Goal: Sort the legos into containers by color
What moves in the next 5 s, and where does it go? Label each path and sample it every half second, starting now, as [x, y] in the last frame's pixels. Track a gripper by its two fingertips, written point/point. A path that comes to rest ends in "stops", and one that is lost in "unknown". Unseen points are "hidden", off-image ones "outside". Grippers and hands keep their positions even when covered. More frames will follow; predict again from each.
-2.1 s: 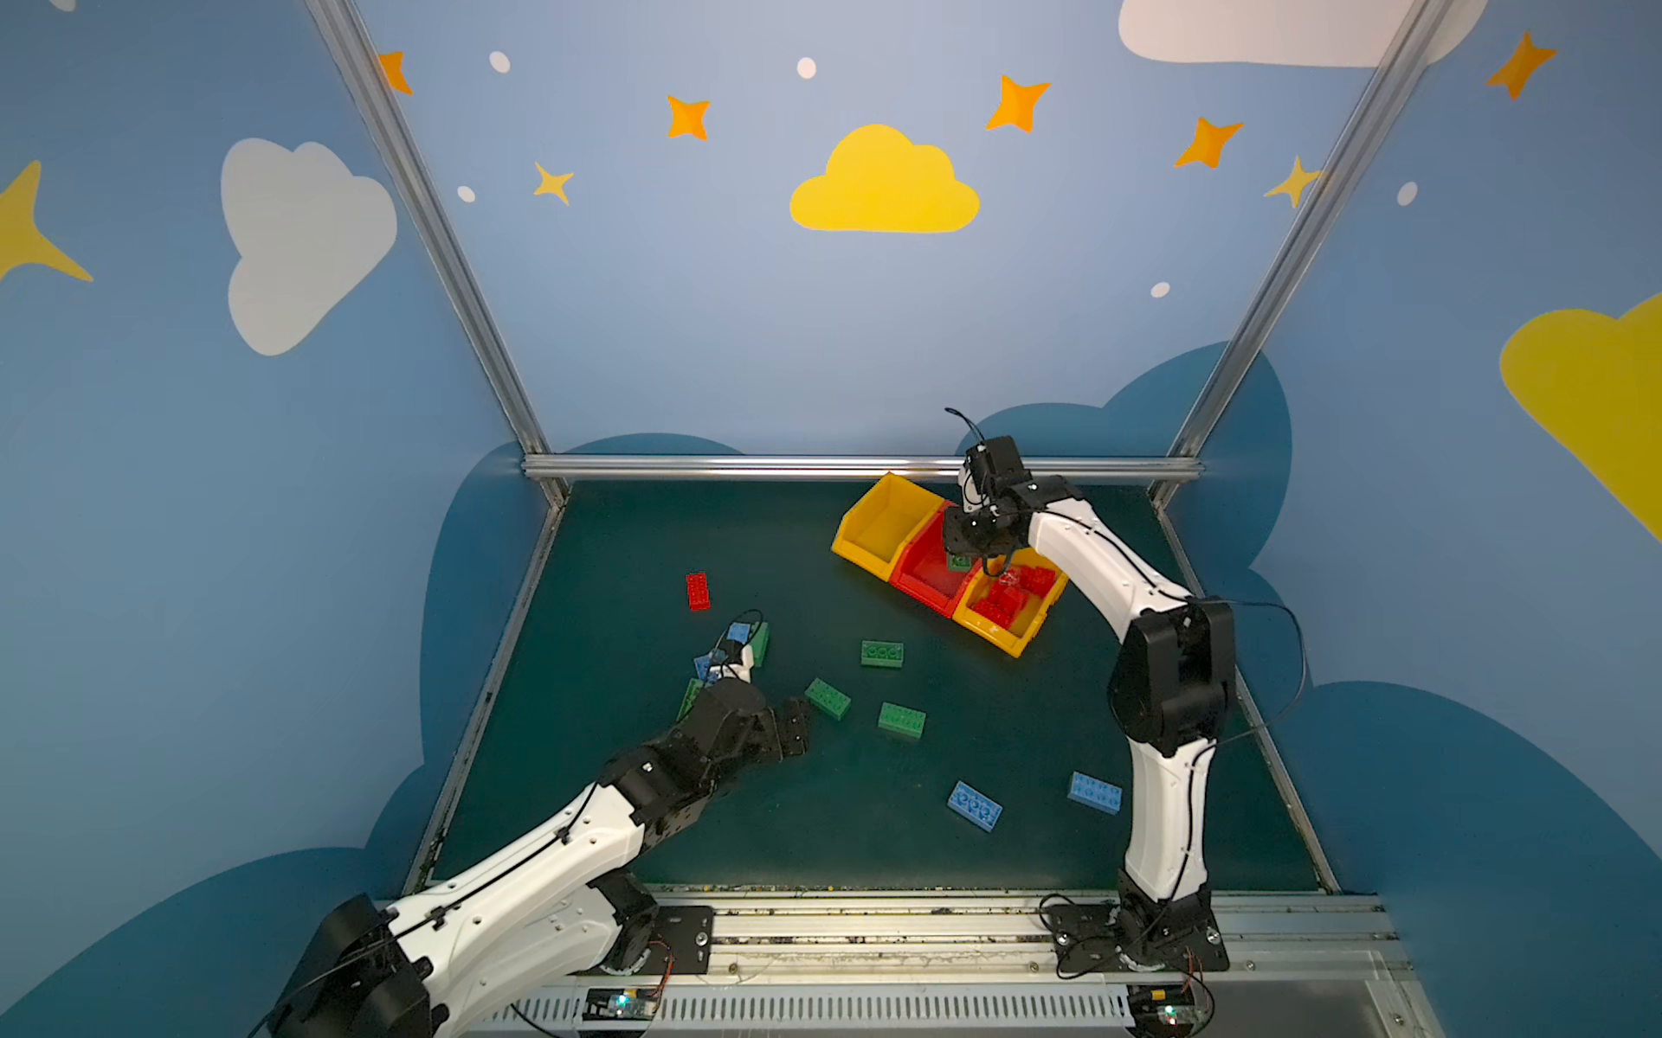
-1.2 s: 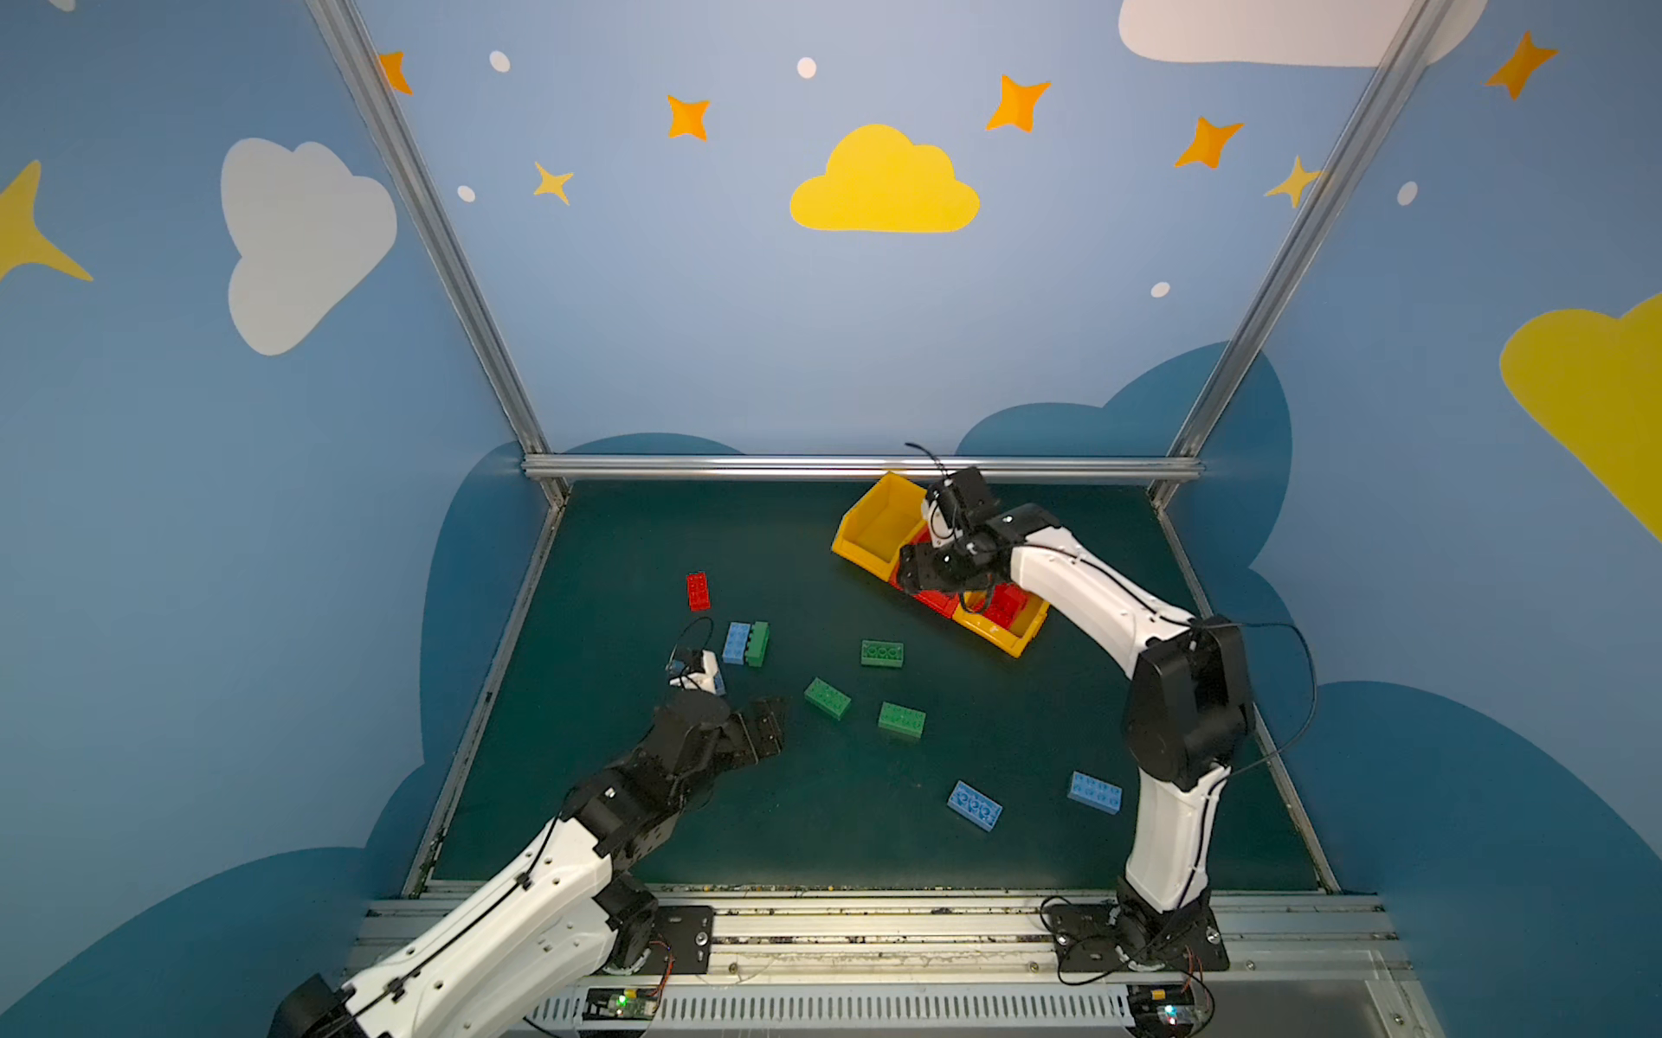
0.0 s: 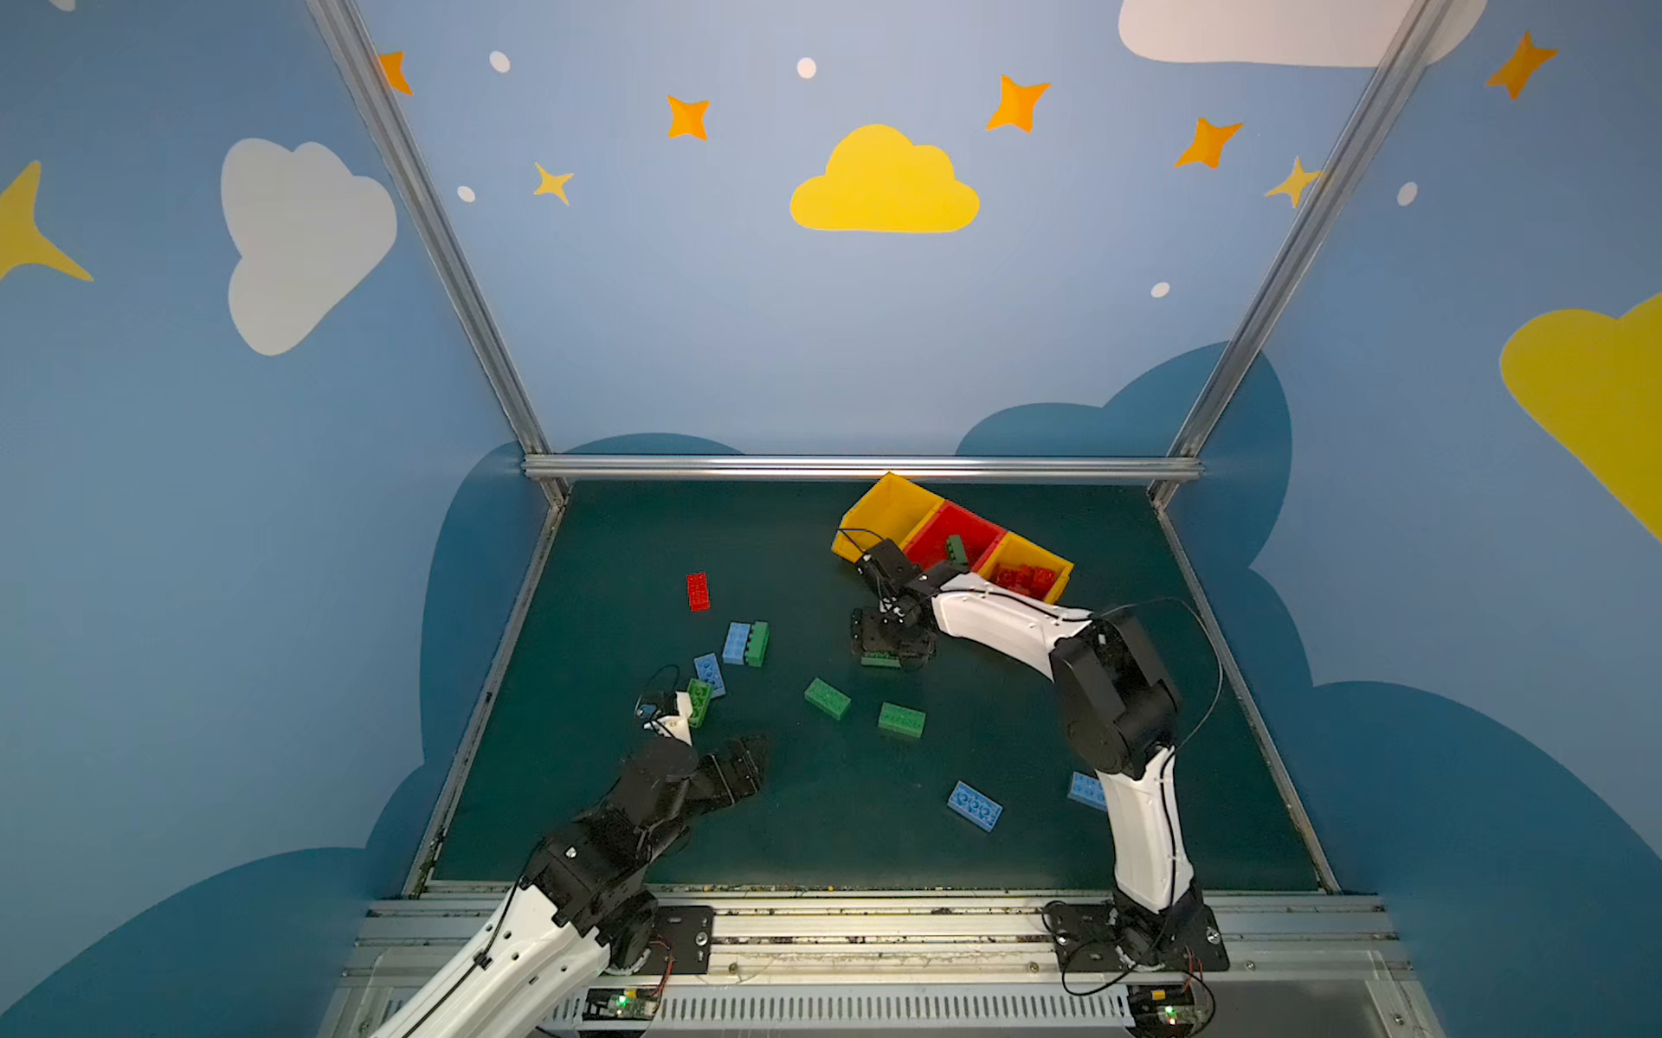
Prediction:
green lego brick: [883, 654] [883, 657] [928, 576] hidden hidden [935, 584] stops
green lego brick: [901, 721] [901, 721] [901, 721] [901, 721] [901, 721] [899, 725] [898, 727] [901, 718] [916, 648] [942, 562] [949, 560]
robot's left gripper: [710, 754]/[767, 744] [716, 751]/[774, 741] [733, 722]/[793, 715] [727, 714]/[788, 707] [714, 740]/[771, 730] [709, 755]/[763, 744] [709, 760]/[762, 749] [710, 759]/[763, 749] [721, 759]/[776, 749] [740, 714]/[799, 706] [742, 705]/[802, 697]
robot's right gripper: [859, 645]/[906, 646] [870, 648]/[904, 647] [930, 540]/[963, 544] [920, 533]/[965, 536] [894, 614]/[944, 611] [879, 709]/[934, 708] [878, 708]/[933, 715] [885, 717]/[922, 722] [908, 619]/[945, 625] [926, 545]/[959, 550] [920, 549]/[966, 554]

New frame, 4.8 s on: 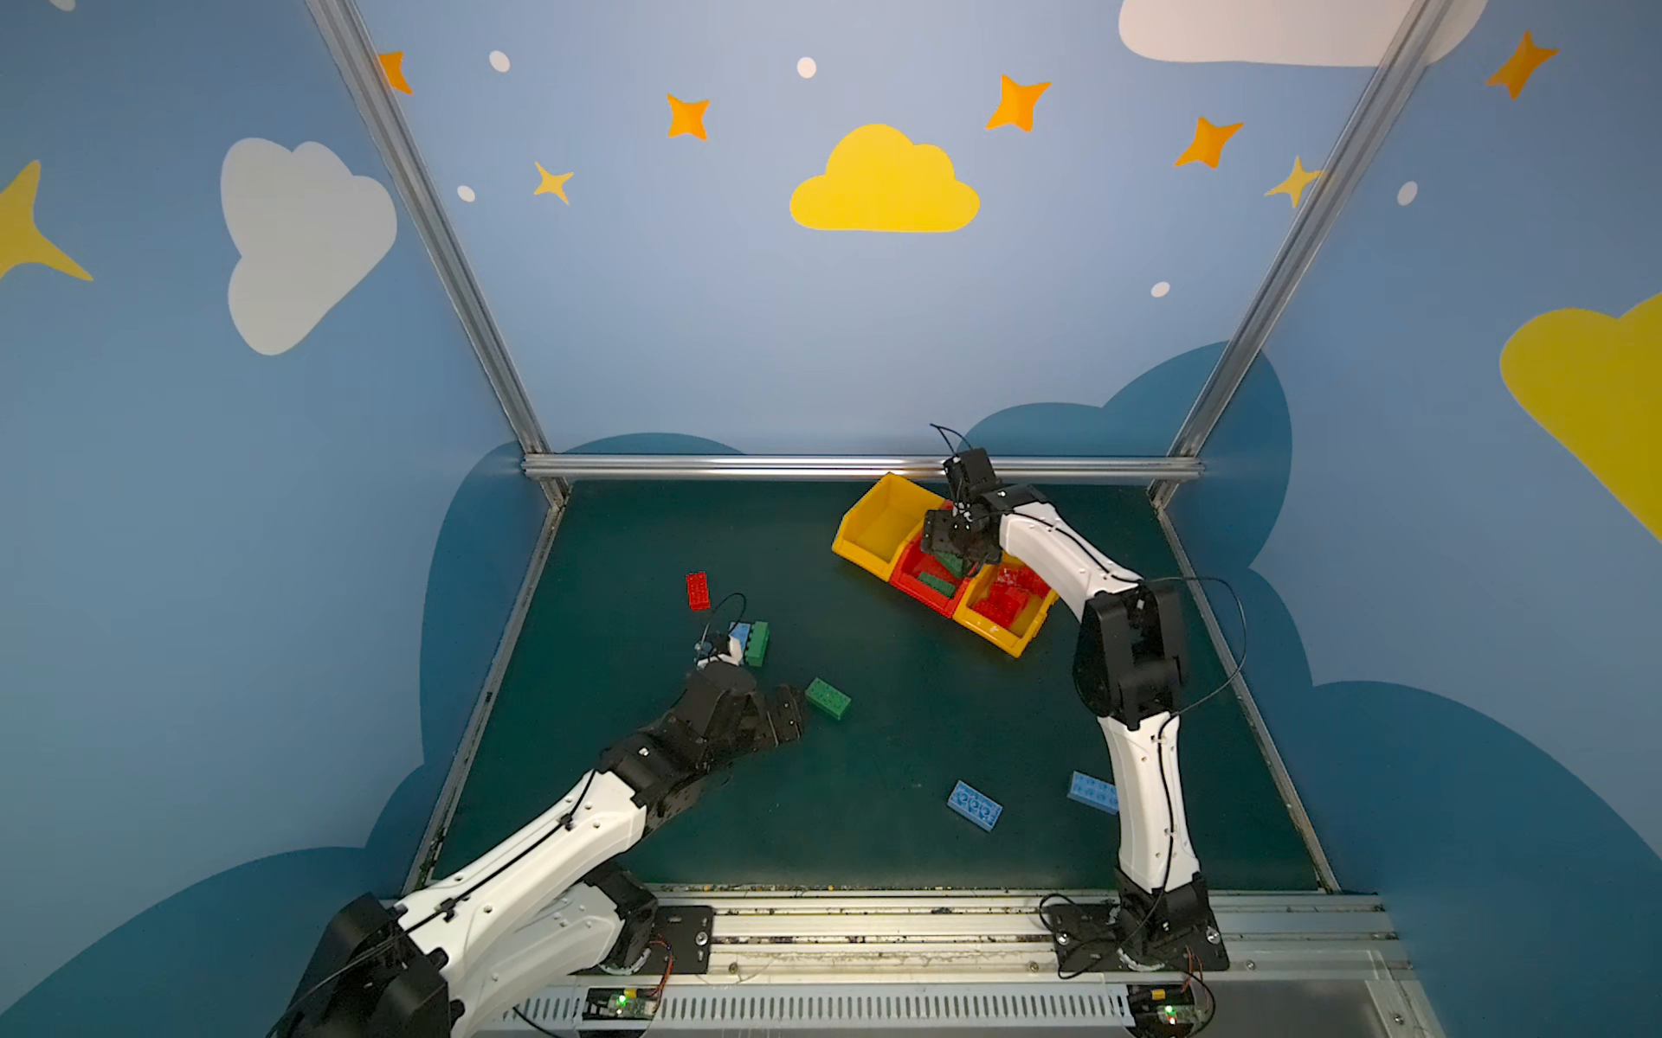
green lego brick: [828, 698] [828, 698] [829, 698] [833, 698] [886, 634] [942, 570] hidden hidden [943, 568] stops
robot's left gripper: [744, 707]/[804, 699] [723, 719]/[780, 709] [702, 752]/[755, 737] [701, 756]/[754, 740] [707, 755]/[764, 739] [734, 711]/[794, 700] [726, 690]/[788, 679] [693, 696]/[756, 679] [663, 707]/[726, 684] [663, 713]/[716, 695] [685, 693]/[721, 683]
robot's right gripper: [927, 540]/[972, 547] [867, 589]/[911, 585] [809, 691]/[846, 674] [814, 704]/[836, 690] [860, 652]/[876, 645] [942, 534]/[960, 533] [934, 548]/[971, 547] [889, 631]/[934, 624] [892, 680]/[936, 670] [899, 676]/[944, 668] [908, 670]/[953, 665]

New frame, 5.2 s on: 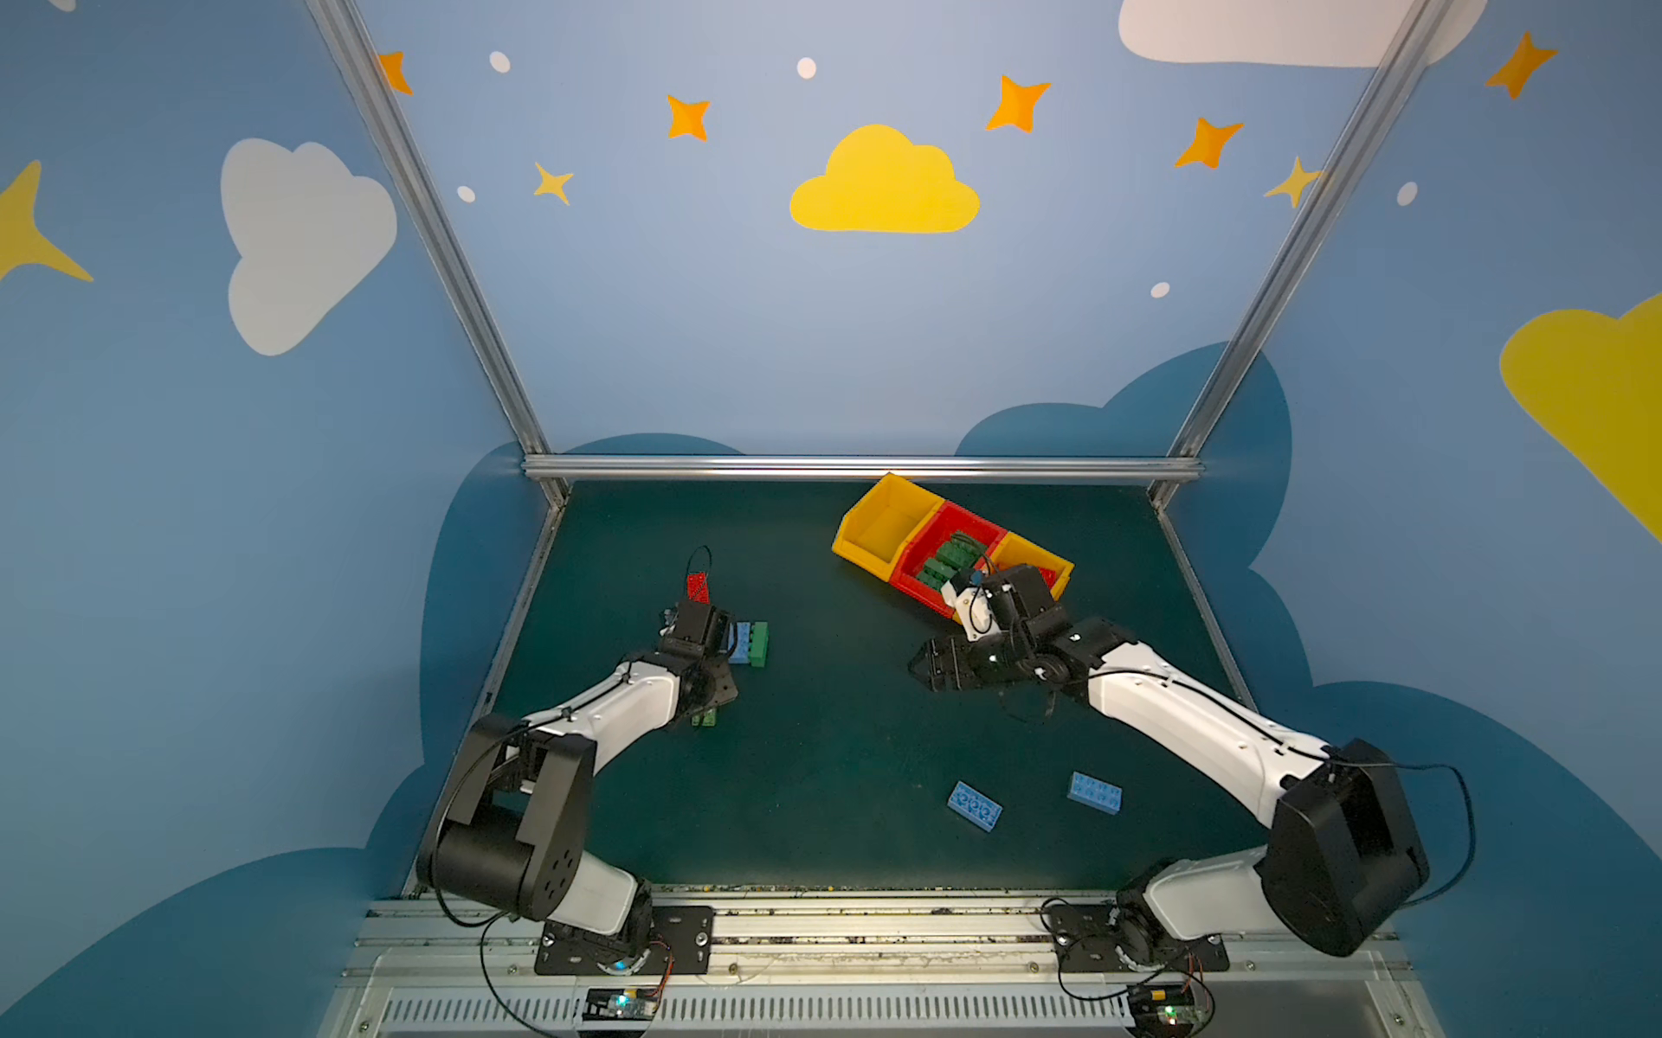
bright green lego brick: [709, 708] [719, 711] [735, 698] [831, 594] [927, 553] [945, 566] stops
robot's left gripper: [694, 692]/[721, 684] [705, 695]/[722, 691] [721, 678]/[739, 674] [822, 573]/[839, 572] [923, 529]/[938, 530] [936, 522]/[972, 523] [907, 547]/[949, 549] [767, 630]/[812, 630] [742, 634]/[780, 631] [756, 627]/[787, 625] [763, 633]/[788, 632]
robot's right gripper: [911, 668]/[957, 662] [921, 666]/[968, 662] [931, 668]/[977, 665] [967, 674]/[1016, 675] [1010, 683]/[1062, 691] [1020, 685]/[1073, 696] [1017, 688]/[1067, 698] [969, 705]/[1016, 709] [951, 713]/[1001, 713] stops

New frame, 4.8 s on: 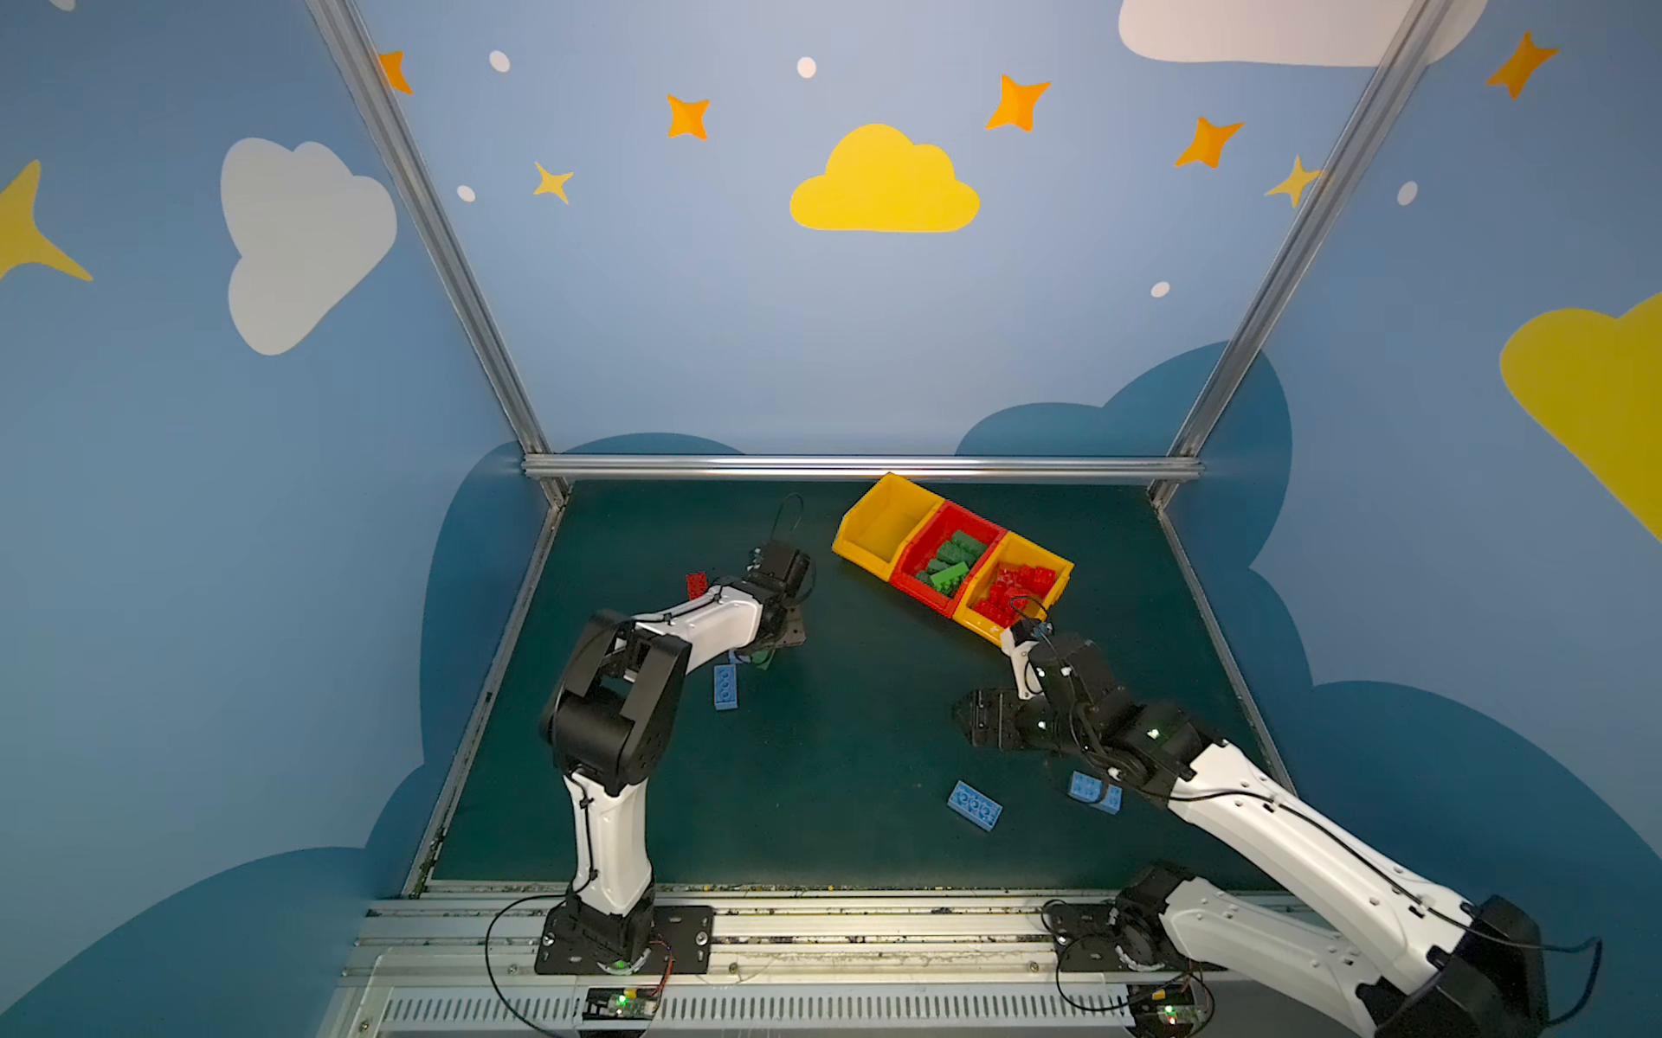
green lego brick: [764, 649] [774, 662] [791, 664] [896, 580] [933, 557] stops
robot's left gripper: [761, 629]/[789, 627] [766, 646]/[790, 645] [782, 650]/[794, 650] [892, 542]/[903, 544] [941, 527]/[952, 529] [920, 525]/[961, 532] [747, 598]/[793, 593] [713, 637]/[755, 628] [734, 634]/[748, 631] [767, 600]/[780, 599] [849, 521]/[862, 522]
robot's right gripper: [955, 709]/[1006, 709] [954, 710]/[1005, 709] [962, 706]/[1012, 705] [983, 698]/[1034, 700] [994, 697]/[1045, 703] [996, 697]/[1046, 704] [958, 718]/[1006, 718] [940, 718]/[989, 716] [938, 715]/[988, 713] [950, 702]/[1001, 702] [967, 685]/[1017, 690]

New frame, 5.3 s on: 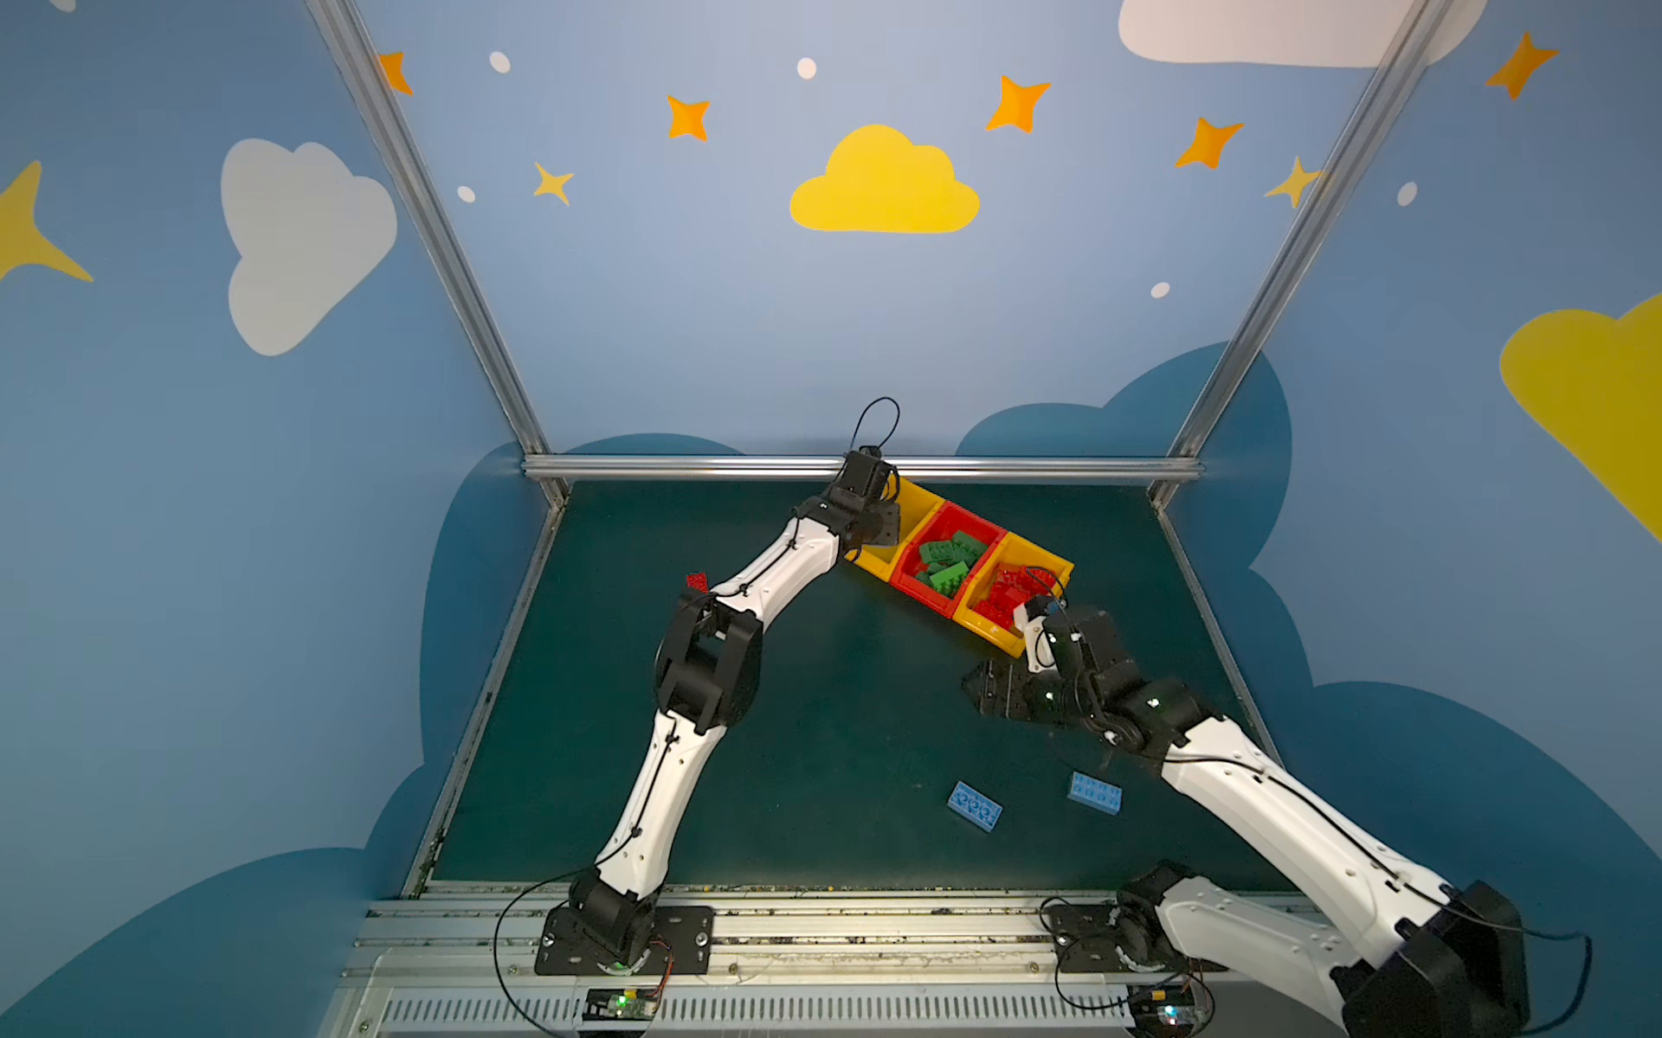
blue lego brick: hidden hidden hidden [724, 685] [724, 685] [724, 685] [724, 685] hidden hidden [870, 553] [876, 559]
robot's left gripper: [875, 514]/[887, 516] [868, 504]/[903, 510] [830, 508]/[866, 517] [817, 474]/[858, 483] [831, 507]/[863, 516] [836, 550]/[865, 557] [759, 579]/[809, 580] [696, 680]/[746, 673] [718, 686]/[733, 683] [832, 550]/[847, 551] [853, 531]/[888, 538]

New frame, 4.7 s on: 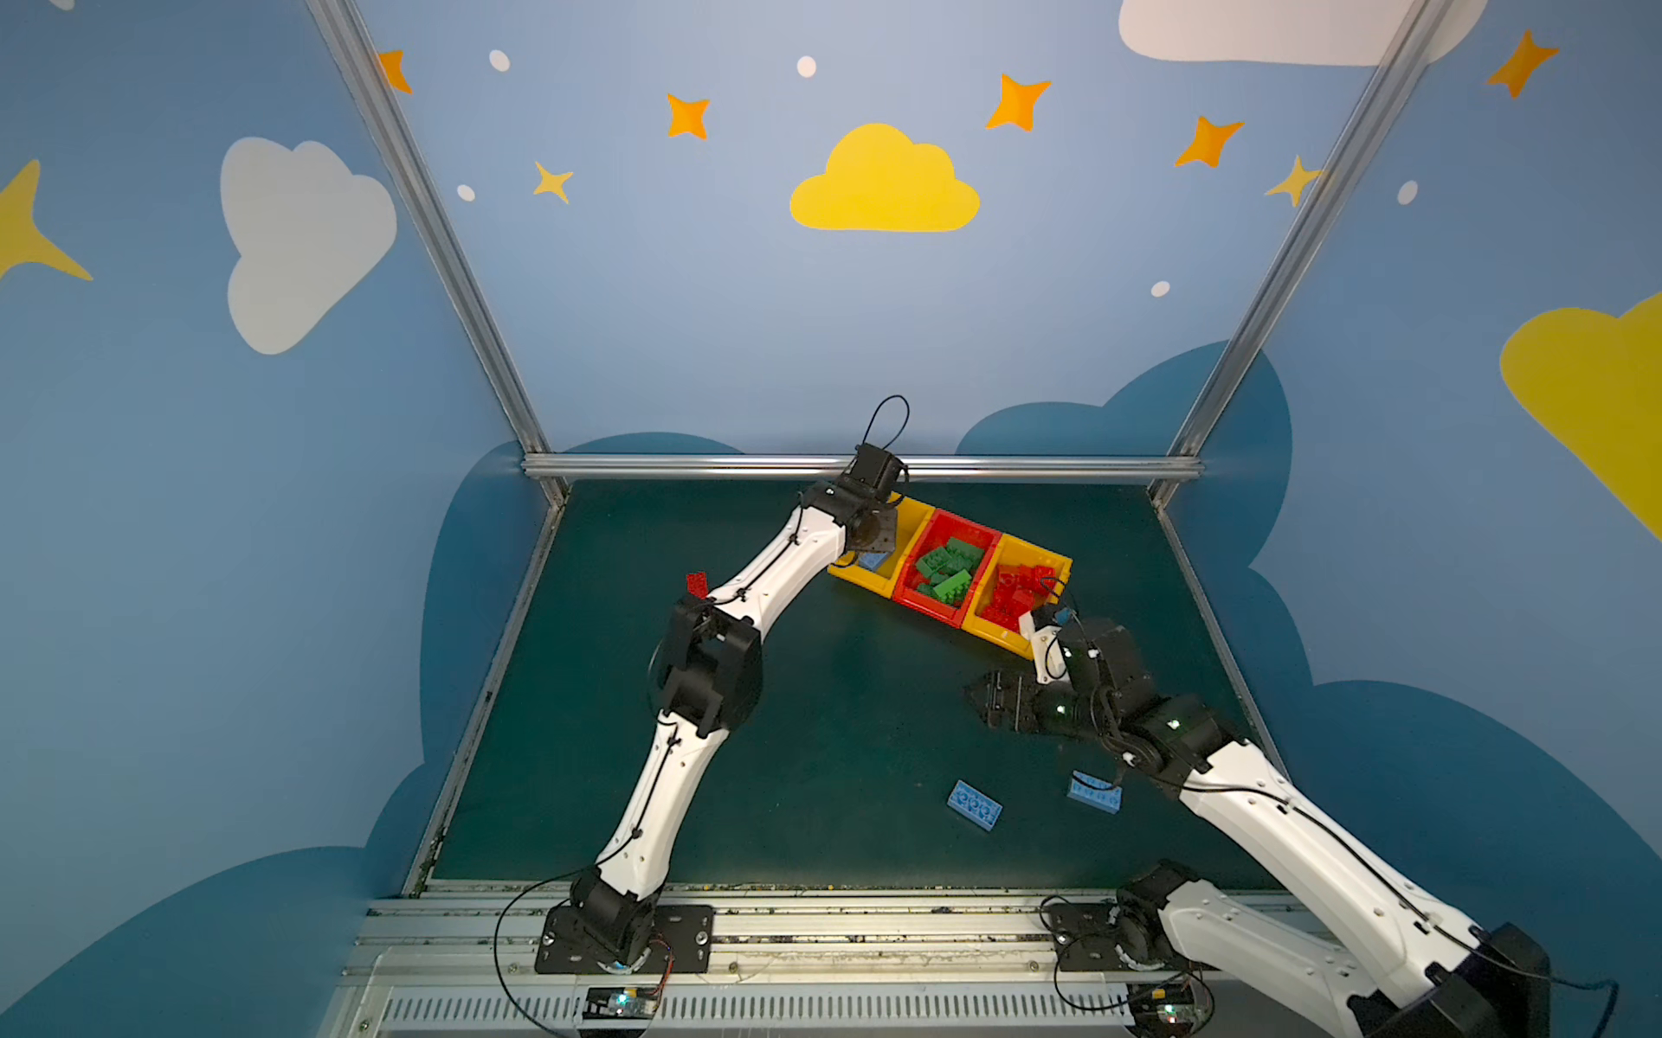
blue lego brick: [974, 804] [974, 804] [974, 804] [974, 804] [974, 807] [961, 812] [940, 804] [906, 607] [891, 540] [880, 525] [878, 524]
robot's left gripper: [861, 528]/[875, 531] [854, 531]/[896, 538] [824, 553]/[885, 563] [750, 673]/[814, 679] [719, 695]/[783, 695] [700, 709]/[765, 706] [689, 718]/[753, 711] [696, 710]/[761, 703] [700, 698]/[766, 692] [703, 695]/[768, 689] [742, 698]/[802, 698]
robot's right gripper: [967, 692]/[1016, 695] [975, 693]/[1024, 699] [972, 747]/[1022, 752] [952, 776]/[1002, 775] [941, 806]/[992, 798] [932, 810]/[960, 802] [925, 793]/[941, 788] [892, 597]/[907, 596] [879, 524]/[892, 524] [870, 505]/[907, 506] [961, 612]/[1017, 616]

